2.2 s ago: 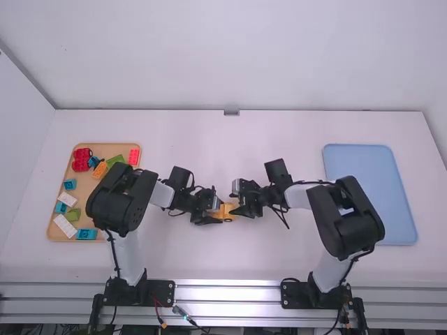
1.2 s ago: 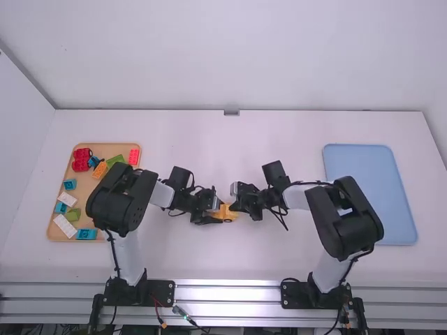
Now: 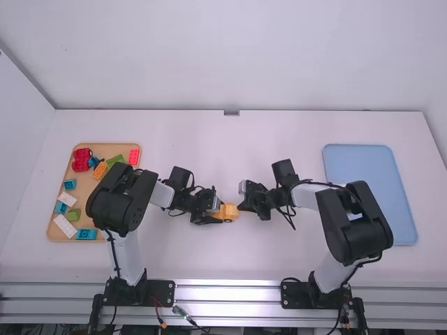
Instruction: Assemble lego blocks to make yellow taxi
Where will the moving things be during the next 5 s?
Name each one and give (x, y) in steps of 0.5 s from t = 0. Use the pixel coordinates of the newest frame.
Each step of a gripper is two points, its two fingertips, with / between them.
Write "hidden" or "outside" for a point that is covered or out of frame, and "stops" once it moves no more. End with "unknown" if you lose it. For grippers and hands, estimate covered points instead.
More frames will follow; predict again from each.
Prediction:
robot's right gripper: (238, 208)/(238, 208) (241, 209)/(241, 209) (239, 210)/(239, 210) (237, 209)/(237, 209) (234, 209)/(234, 209) (242, 211)/(242, 211) (239, 212)/(239, 212) (236, 210)/(236, 210) (237, 210)/(237, 199) (229, 213)/(230, 196) (231, 214)/(232, 197)

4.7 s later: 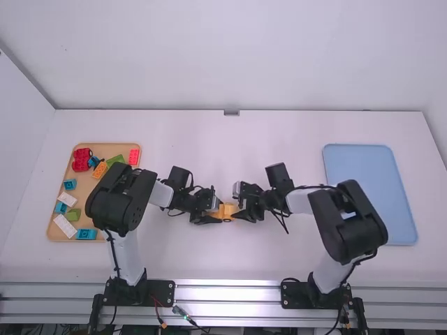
robot's right gripper: (232, 215)/(233, 198) (232, 217)/(233, 201) (231, 215)/(231, 206) (230, 213)/(230, 205) (225, 213)/(225, 206) (228, 212)/(229, 205) (228, 215)/(228, 198) (230, 202)/(230, 202) (233, 208)/(233, 208) (231, 208)/(231, 208) (227, 204)/(227, 204)

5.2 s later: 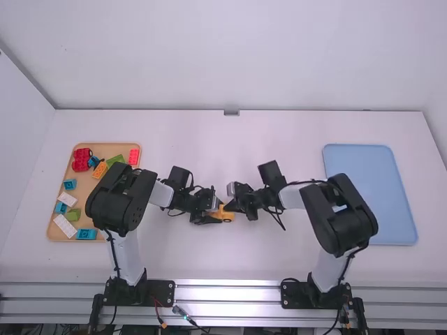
robot's left gripper: (223, 206)/(222, 221) (223, 206)/(221, 221) (223, 205)/(222, 221) (223, 205)/(222, 221) (223, 205)/(222, 221) (223, 205)/(221, 221) (224, 205)/(222, 221) (229, 202)/(227, 220) (228, 197)/(227, 221) (196, 163)/(202, 184) (107, 149)/(131, 138)
robot's right gripper: (224, 209)/(224, 209) (220, 208)/(220, 208) (222, 208)/(222, 208) (225, 201)/(225, 201) (227, 207)/(227, 207) (225, 206)/(225, 206) (230, 182)/(230, 182) (258, 181)/(276, 165) (259, 181)/(279, 164) (259, 176)/(279, 159) (262, 174)/(283, 157)

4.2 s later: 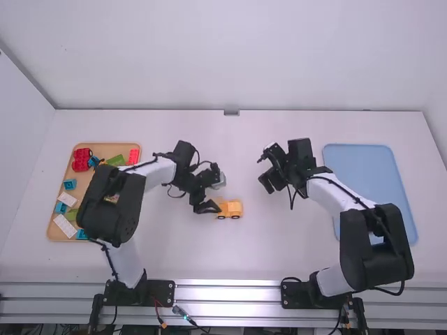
robot's left gripper: (219, 188)/(220, 210) (166, 143)/(184, 157) (94, 165)/(114, 145) (103, 174)/(117, 149) (112, 181)/(120, 159) (111, 185)/(118, 166) (113, 187)/(119, 169) (115, 189)/(120, 173) (116, 188)/(121, 172) (113, 185)/(118, 170) (113, 188)/(118, 174)
robot's right gripper: (259, 179)/(279, 162) (260, 175)/(280, 158) (262, 171)/(283, 155) stops

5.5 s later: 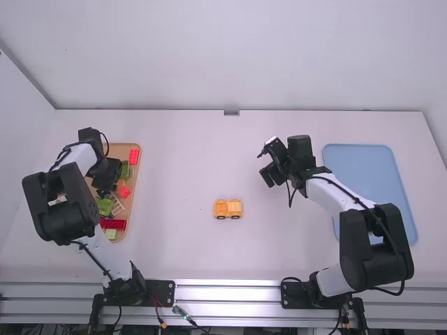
robot's left gripper: (115, 189)/(119, 176) (111, 184)/(115, 171) (110, 191)/(115, 178) (112, 191)/(117, 177) (116, 192)/(120, 179) (120, 194)/(124, 183) (116, 190)/(121, 177) (114, 189)/(121, 176) (117, 192)/(124, 179) (120, 191)/(124, 182) (118, 192)/(122, 185)

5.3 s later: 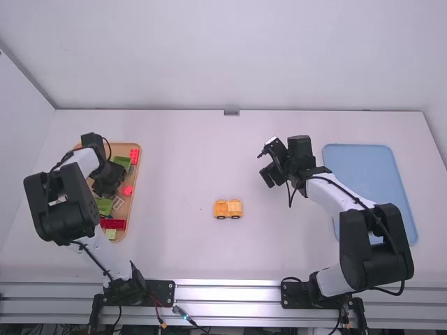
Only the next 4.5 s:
robot's left gripper: (116, 192)/(122, 181) (117, 193)/(123, 183) (118, 193)/(123, 185) (119, 191)/(122, 186) (119, 193)/(122, 188) (113, 179)/(116, 174) (143, 163)/(148, 160) (187, 170)/(193, 172) (197, 163)/(202, 166) (205, 163)/(210, 166)
robot's right gripper: (261, 171)/(282, 154) (261, 171)/(282, 154) (261, 171)/(282, 155) (261, 171)/(282, 155) (261, 171)/(282, 154) (260, 165)/(282, 151) (241, 152)/(260, 141) (216, 159)/(230, 147) (215, 172)/(227, 160) (215, 168)/(227, 158)

